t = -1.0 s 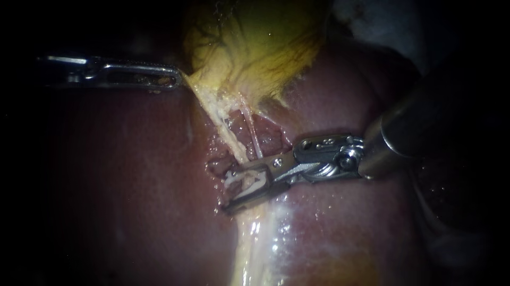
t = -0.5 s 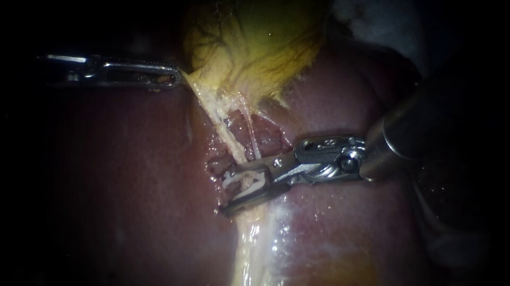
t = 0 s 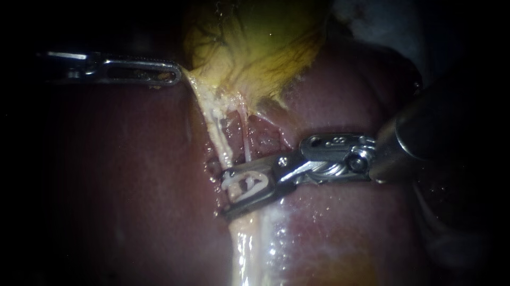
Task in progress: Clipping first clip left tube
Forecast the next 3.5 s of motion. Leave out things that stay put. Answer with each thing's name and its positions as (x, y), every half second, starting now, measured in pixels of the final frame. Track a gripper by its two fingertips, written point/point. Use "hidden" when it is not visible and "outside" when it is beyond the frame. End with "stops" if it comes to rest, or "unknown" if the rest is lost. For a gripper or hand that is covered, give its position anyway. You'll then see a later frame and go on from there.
white surgical clip: (246, 185) (256, 189) (262, 185) (260, 178) (252, 178) (238, 192) (231, 208) (229, 211)
thick cream-colored tube: (225, 155) (222, 160) (222, 161) (222, 161) (221, 161) (220, 162) stops
right gripper: (224, 174)/(222, 215) (233, 181)/(236, 222) (239, 175)/(244, 217) (237, 169)/(243, 209) (229, 171)/(234, 207) (215, 187)/(221, 222) (206, 204)/(214, 234) (204, 210)/(209, 231)

